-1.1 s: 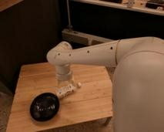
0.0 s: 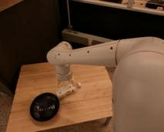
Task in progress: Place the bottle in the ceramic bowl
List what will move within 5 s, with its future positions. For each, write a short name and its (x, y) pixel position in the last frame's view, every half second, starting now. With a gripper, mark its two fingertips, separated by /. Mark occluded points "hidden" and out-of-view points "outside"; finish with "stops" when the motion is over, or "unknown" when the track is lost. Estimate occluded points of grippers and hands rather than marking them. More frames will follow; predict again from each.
robot's right gripper: (58, 85)/(74, 84) (58, 85)/(74, 84) (58, 85)/(74, 84) (60, 84)/(76, 84) (60, 84)/(76, 84) (61, 84)/(77, 87) (61, 85)/(78, 84) (63, 88)/(76, 80) (64, 89)/(75, 77) (66, 89)/(72, 75) (67, 88)/(69, 74)

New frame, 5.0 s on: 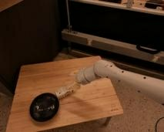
clear plastic bottle with white label: (67, 91) (67, 91) (67, 91) (67, 91) (67, 91) (67, 91) (67, 91) (67, 91) (66, 89) (61, 91) (49, 104)
robot's right gripper: (67, 88)/(69, 74) (66, 89)/(68, 74) (68, 90)/(63, 74) (68, 92)/(61, 78) (69, 94)/(62, 81) (68, 93)/(62, 81) (68, 94)/(62, 83) (67, 93)/(63, 87) (65, 88)/(64, 87) (60, 87)/(60, 86) (49, 104)/(46, 99)

